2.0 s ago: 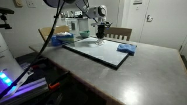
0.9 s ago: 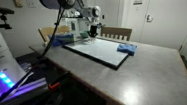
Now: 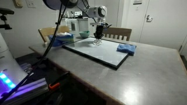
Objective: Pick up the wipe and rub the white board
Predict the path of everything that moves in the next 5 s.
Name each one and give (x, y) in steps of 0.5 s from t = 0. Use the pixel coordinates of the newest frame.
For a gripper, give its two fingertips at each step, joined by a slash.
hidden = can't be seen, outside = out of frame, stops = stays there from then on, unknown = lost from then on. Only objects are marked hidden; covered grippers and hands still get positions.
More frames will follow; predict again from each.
white wipe: (97, 42) (90, 41) (95, 43) (101, 45) (97, 44) (89, 42) (95, 43) (102, 44) (100, 43) (102, 43) (106, 43)
gripper: (98, 42)/(97, 42) (89, 41)/(89, 41) (94, 42)/(94, 42) (104, 45)/(104, 45) (97, 44)/(97, 44) (89, 42)/(89, 42) (97, 43)/(97, 43) (102, 44)/(102, 44) (99, 42)/(99, 42) (102, 43)/(102, 43) (107, 44)/(107, 44)

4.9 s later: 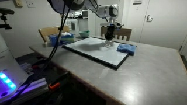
white wipe: (108, 44) (103, 42) (103, 42) (107, 43) (102, 41) (101, 41) (101, 41) (102, 42) (102, 43) (97, 42) (96, 42)
gripper: (108, 44)/(107, 44) (101, 42)/(101, 42) (102, 42)/(102, 42) (108, 43)/(108, 43) (101, 41)/(101, 41) (100, 41)/(100, 41) (100, 41)/(100, 41) (102, 42)/(102, 42) (102, 43)/(102, 43) (96, 42)/(96, 42) (94, 42)/(94, 42)

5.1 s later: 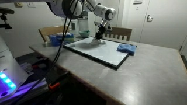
white wipe: (96, 42) (98, 43) (99, 43) (100, 43) (100, 43) (101, 40) (106, 37) (115, 34) (129, 31) (133, 35) (147, 51)
gripper: (95, 42)/(95, 42) (98, 43)/(98, 43) (100, 44)/(100, 44) (100, 43)/(100, 43) (100, 43)/(100, 43) (102, 37)/(102, 37) (107, 30)/(107, 30) (116, 25)/(116, 25) (127, 17)/(127, 17) (132, 19)/(132, 19) (147, 35)/(147, 35)

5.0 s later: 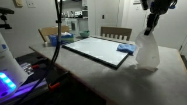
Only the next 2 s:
white wipe: (147, 51) (147, 61) (147, 64) stops
gripper: (147, 35)/(147, 35) (140, 55)/(140, 55) (140, 58)/(140, 57) (139, 54)/(138, 52) (134, 41)/(132, 40)

